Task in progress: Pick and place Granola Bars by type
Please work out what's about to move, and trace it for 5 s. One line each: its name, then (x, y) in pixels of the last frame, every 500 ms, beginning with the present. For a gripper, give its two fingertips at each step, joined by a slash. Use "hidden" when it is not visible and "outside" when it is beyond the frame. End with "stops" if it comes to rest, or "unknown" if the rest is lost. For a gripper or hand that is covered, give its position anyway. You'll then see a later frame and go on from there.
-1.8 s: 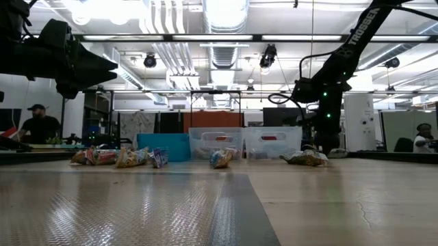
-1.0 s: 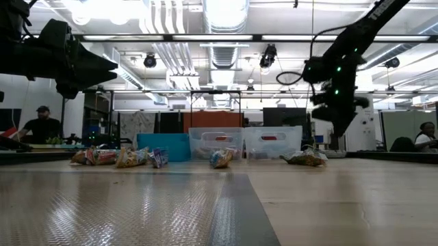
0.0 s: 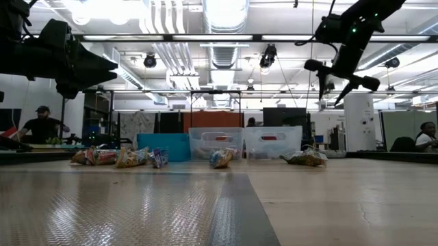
robot's right gripper: (320, 101)/(333, 105) (328, 91)/(338, 97) (321, 96)/(331, 105) (333, 101)/(343, 110) (326, 113)/(336, 121) (328, 118)/(338, 126) (336, 127)/(349, 133) (333, 134)/(346, 142) (332, 134)/(345, 143) (330, 137)/(342, 146) (325, 142)/(335, 152)

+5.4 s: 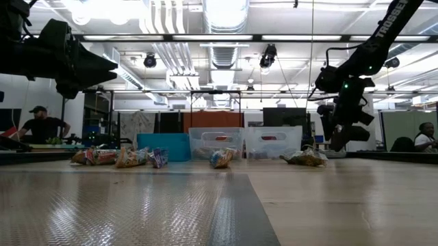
silver-wrapped granola bar: (331, 154) (331, 154) (331, 154) (331, 148) (334, 131) (326, 105) (308, 75) (290, 57) (277, 74) (266, 103) (264, 125)
robot's right gripper: (327, 142)/(336, 152) (325, 148)/(333, 158) (327, 152)/(332, 159) (330, 151)/(331, 151) (336, 132)/(336, 132) (337, 109)/(337, 109) (318, 80)/(318, 80) (289, 56)/(289, 56) (279, 74)/(279, 74) (267, 103)/(267, 103) (266, 123)/(266, 123)

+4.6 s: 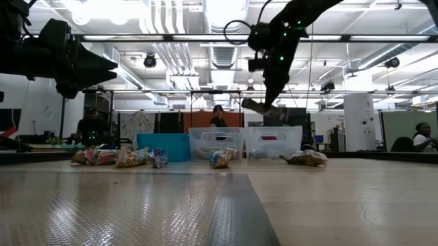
silver-wrapped granola bar: (264, 109) (266, 129) (273, 144) (275, 148) stops
robot's right gripper: (266, 108)/(266, 108) (267, 128)/(267, 128) (273, 144)/(273, 143) (276, 147)/(276, 146) (272, 113)/(274, 111) (258, 74)/(266, 77) (221, 44)/(232, 56) (204, 27)/(214, 44) (204, 29)/(214, 46) (206, 36)/(220, 52) (260, 101)/(282, 100)

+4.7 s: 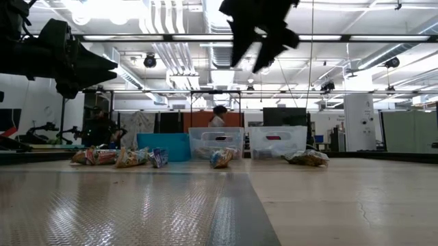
green and gold granola bar: (306, 158) (306, 158) (306, 158) (302, 156) (294, 138) (285, 96) (282, 61) (268, 37) (251, 18) (239, 4) hidden
robot's left gripper: (113, 76)/(114, 69) (113, 76)/(114, 69) (113, 76)/(114, 69) (113, 76)/(114, 69) (113, 76)/(114, 69) (113, 76)/(114, 69) (113, 76)/(114, 69) (113, 76)/(114, 69) (113, 76)/(114, 69) (113, 44)/(112, 33) (115, 2)/outside
robot's right gripper: (234, 67)/(253, 72) (273, 122)/(297, 119) (297, 158)/(325, 156) (308, 162)/(314, 162) (302, 147)/(303, 147) (296, 98)/(296, 98) (294, 65)/(295, 65) (284, 43)/(285, 43) (248, 19)/(249, 19) (225, 2)/(225, 2) outside

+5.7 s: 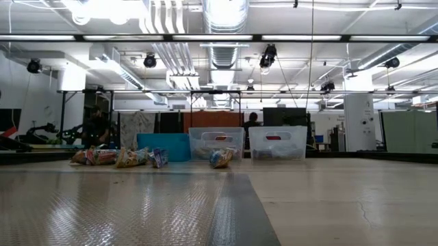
green and gold granola bar: hidden hidden hidden hidden (185, 1) (183, 43) (175, 94) (155, 124) (157, 139) hidden hidden
robot's left gripper: outside outside outside outside outside (189, 42)/(189, 42) (188, 91)/(188, 91) (168, 124)/(168, 124) (168, 135)/(167, 135) (157, 150)/(156, 150) (170, 138)/(166, 140)
robot's right gripper: outside outside outside outside outside outside outside outside/(321, 15) (325, 21)/(319, 38) stops

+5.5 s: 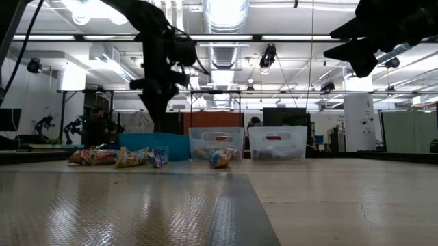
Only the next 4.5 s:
robot's left gripper: (164, 119)/(159, 120) (149, 116)/(151, 117) (127, 143)/(130, 144) (114, 144)/(118, 146) (109, 144)/(113, 147) (115, 148)/(119, 151) (115, 149)/(120, 152) (117, 154)/(122, 157) (114, 156)/(114, 156) (117, 143)/(117, 143)

